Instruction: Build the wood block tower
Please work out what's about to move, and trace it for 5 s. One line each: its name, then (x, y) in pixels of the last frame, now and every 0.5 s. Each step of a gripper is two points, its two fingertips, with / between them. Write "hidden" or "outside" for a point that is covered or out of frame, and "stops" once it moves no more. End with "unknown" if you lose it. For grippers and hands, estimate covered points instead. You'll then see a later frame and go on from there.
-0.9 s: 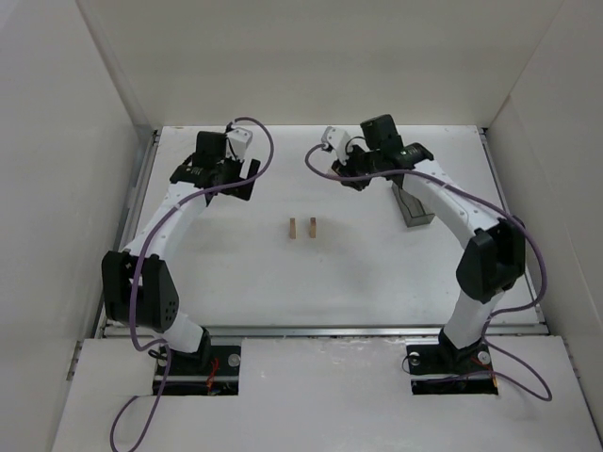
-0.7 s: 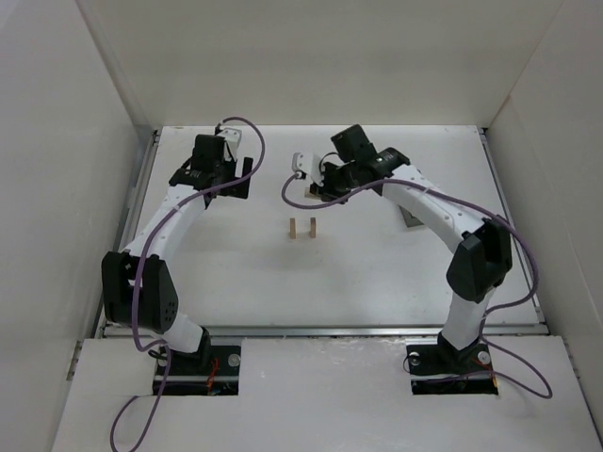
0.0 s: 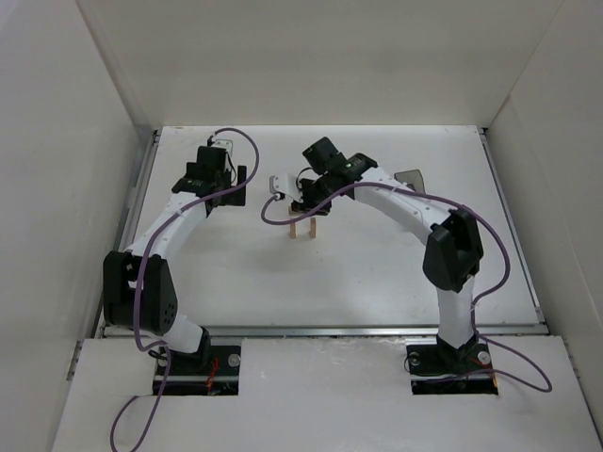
robot's right gripper: (306, 215)/(305, 207) (305, 218)/(304, 210) (305, 221)/(303, 213) (306, 224)/(305, 216) (306, 225)/(305, 217) (306, 227)/(305, 219) (306, 226)/(305, 219) (306, 226)/(305, 219) (306, 226)/(305, 218) (306, 226)/(305, 216) (306, 229)/(305, 213)

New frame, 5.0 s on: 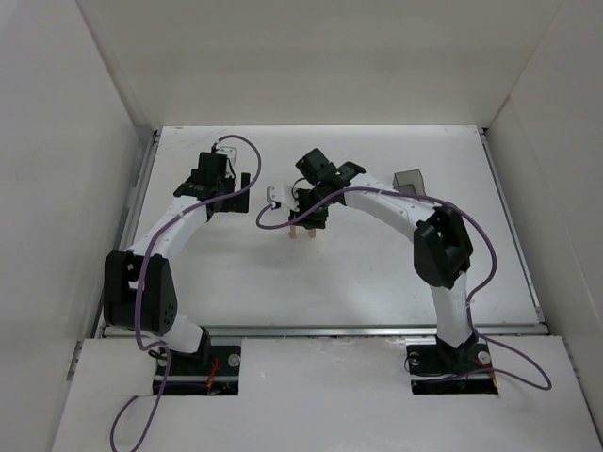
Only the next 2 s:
robot's right gripper: (306, 229)/(305, 213) (306, 216)/(306, 198) (408, 117)/(445, 115) (464, 123)/(491, 146) (464, 125)/(489, 150)

